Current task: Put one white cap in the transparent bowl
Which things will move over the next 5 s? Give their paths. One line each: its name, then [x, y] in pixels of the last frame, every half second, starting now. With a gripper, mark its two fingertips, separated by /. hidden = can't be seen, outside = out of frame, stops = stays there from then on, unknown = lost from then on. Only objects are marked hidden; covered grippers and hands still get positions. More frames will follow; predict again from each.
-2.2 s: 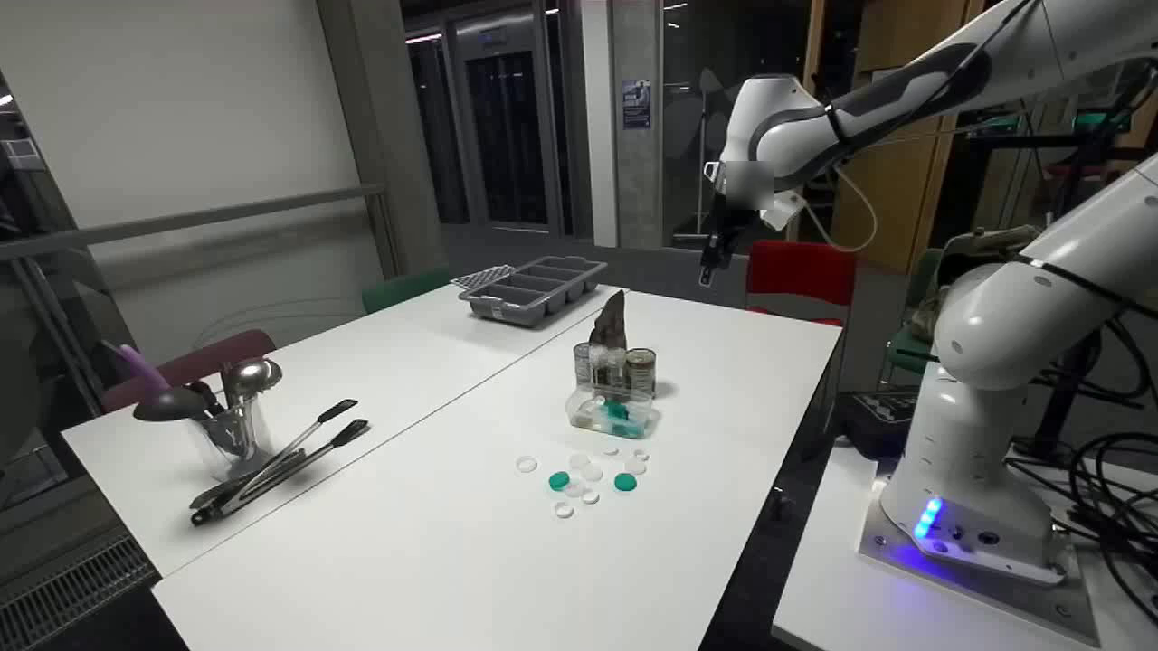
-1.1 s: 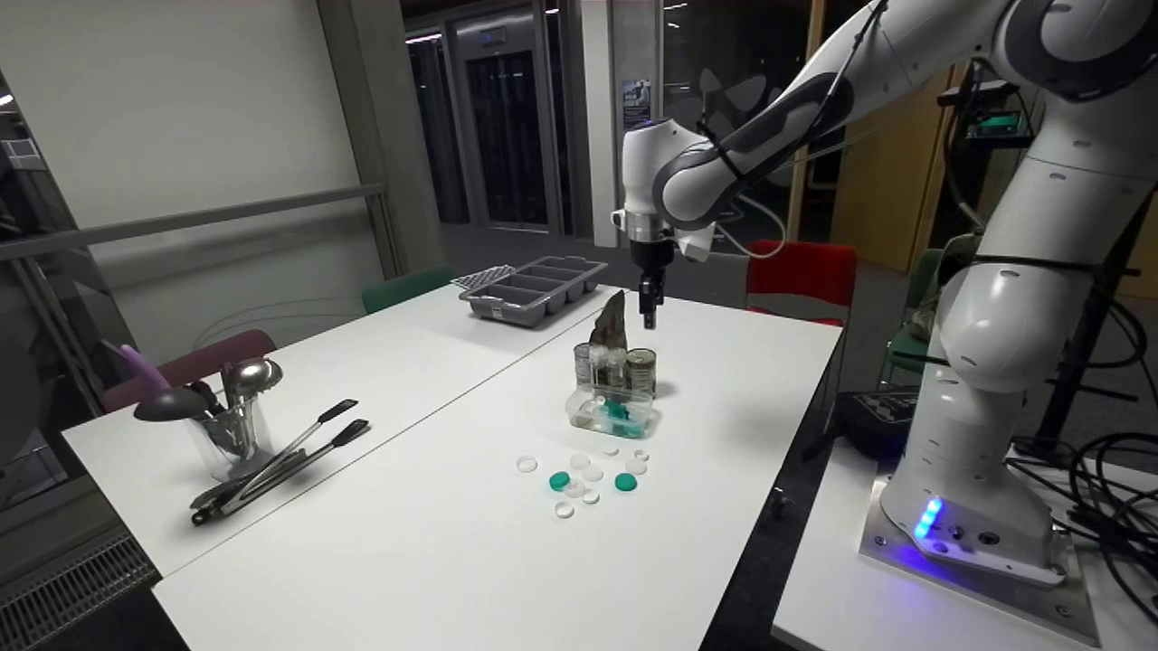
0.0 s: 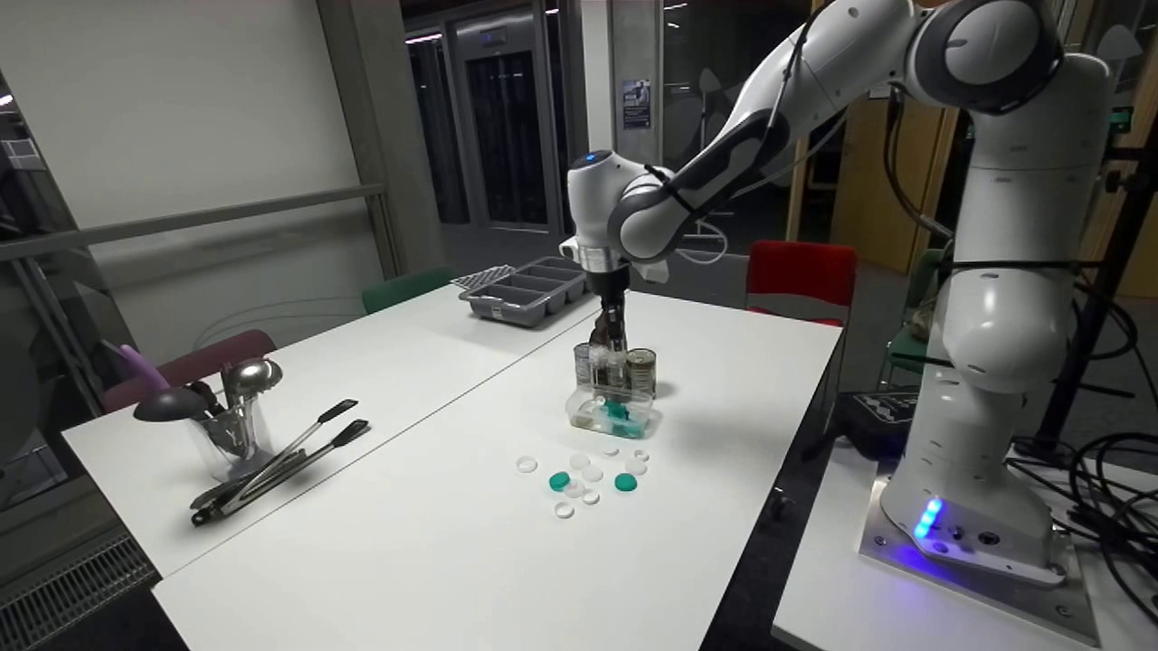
gripper: [615, 322]/[617, 349] [551, 350]/[563, 378] [514, 369]/[537, 393] [515, 373]/[538, 396] [511, 400]/[536, 422] [497, 419]/[523, 439] [494, 430]/[520, 450] [494, 439]/[521, 458] [494, 447]/[518, 464] [503, 453]/[511, 459] [508, 453]/[508, 453]

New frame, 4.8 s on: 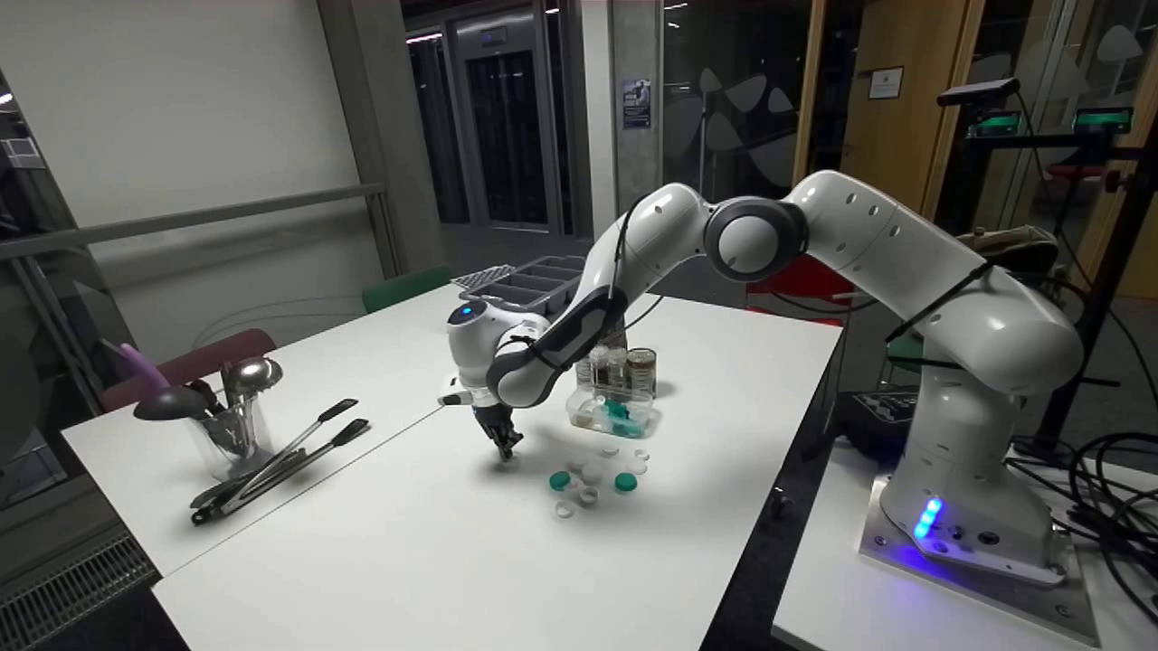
white cap: [510, 463] [524, 449] [554, 449] [584, 448] [619, 426] [639, 403] [639, 400] [650, 376] [640, 358] [624, 368] [617, 382]
gripper: [507, 455]/[507, 456] [519, 445]/[519, 445] [552, 443]/[552, 443] [585, 452]/[585, 453] [623, 426]/[622, 426] [648, 390]/[647, 391] [644, 389]/[644, 390] [653, 368]/[652, 368] [646, 349]/[646, 350] [627, 361]/[627, 361] [621, 377]/[621, 378]

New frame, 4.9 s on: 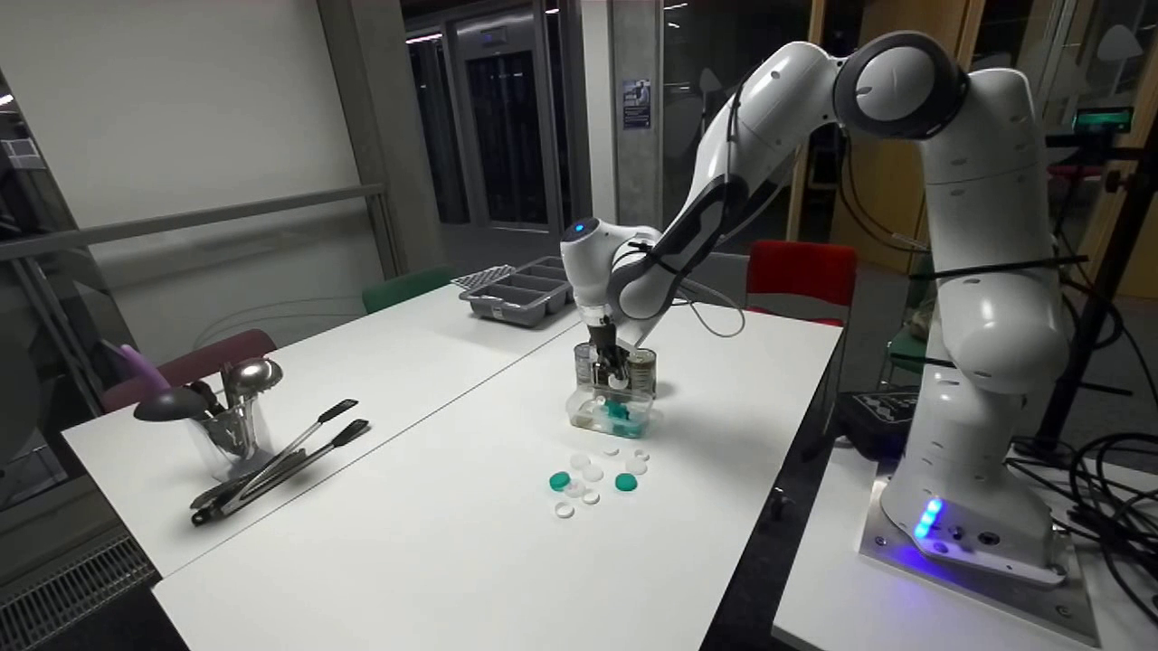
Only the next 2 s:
white cap: [617, 382] [615, 387] [610, 409] stops
gripper: [622, 376]/[621, 377] [620, 381]/[619, 382] [624, 375]/[613, 388] [617, 363]/[601, 395] [597, 371]/[586, 409]

